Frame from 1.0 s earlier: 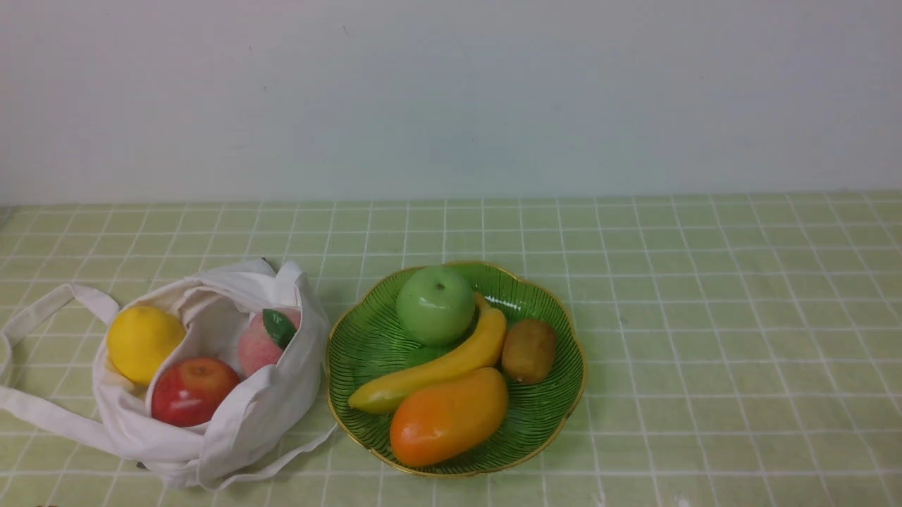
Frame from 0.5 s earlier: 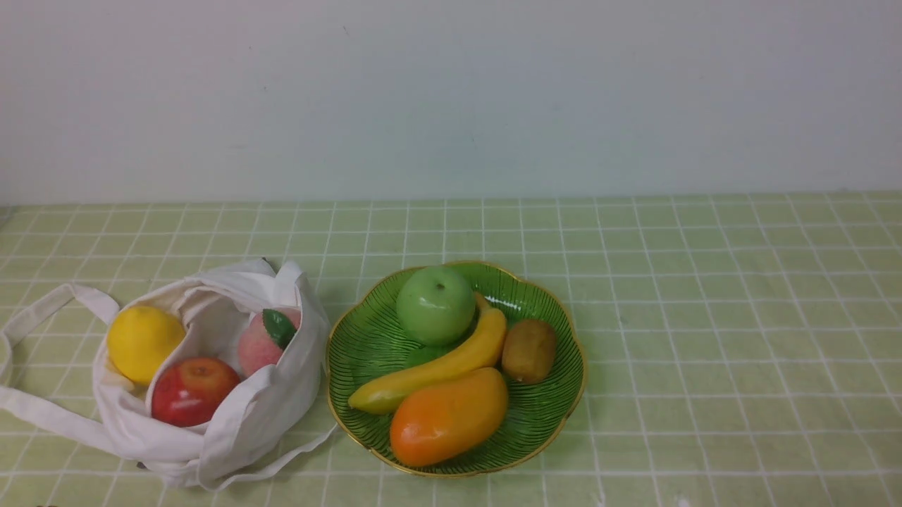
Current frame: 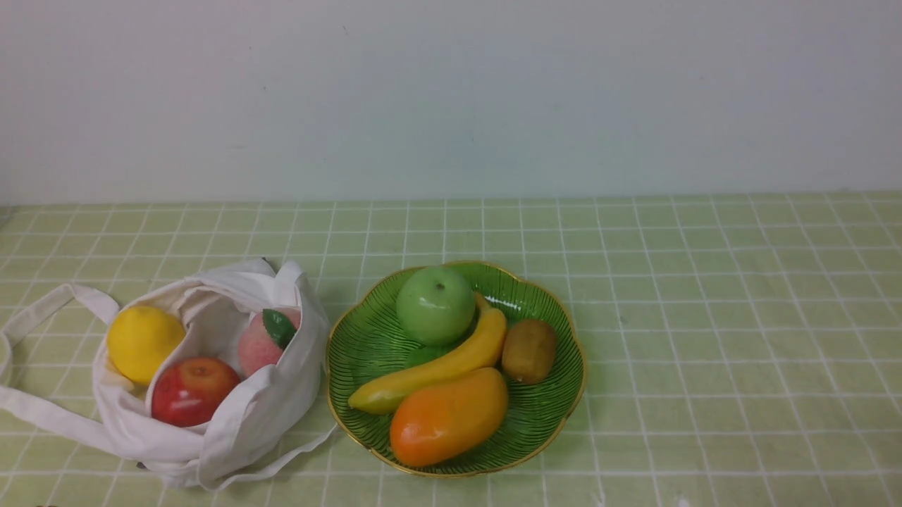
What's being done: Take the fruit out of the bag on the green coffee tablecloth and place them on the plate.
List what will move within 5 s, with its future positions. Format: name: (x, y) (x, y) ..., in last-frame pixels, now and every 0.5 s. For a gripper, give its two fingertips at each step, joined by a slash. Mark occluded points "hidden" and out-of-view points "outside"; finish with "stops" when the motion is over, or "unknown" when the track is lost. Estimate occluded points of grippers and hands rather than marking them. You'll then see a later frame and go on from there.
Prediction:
yellow lemon: (147, 345) (147, 345) (147, 345) (147, 345) (147, 345) (147, 345) (137, 331) (127, 317) (276, 235) (376, 300) (375, 335)
robot's left gripper: outside (17, 448)/(17, 448) outside (73, 331)/(75, 330) (100, 298)/(128, 291) (109, 324)/(180, 313) (115, 335)/(171, 328) (94, 310)/(153, 304) (213, 224)/(269, 220) (348, 282)/(396, 288) (345, 309)/(407, 317)

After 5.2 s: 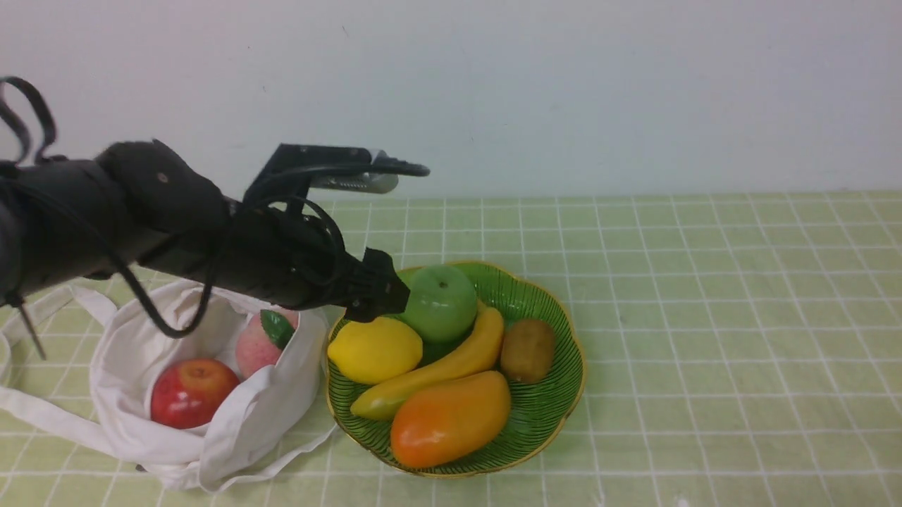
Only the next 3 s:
robot's left gripper: (342, 291)/(404, 303) (269, 311)/(269, 311) (170, 365)/(170, 365) (63, 382)/(63, 382) outside outside outside

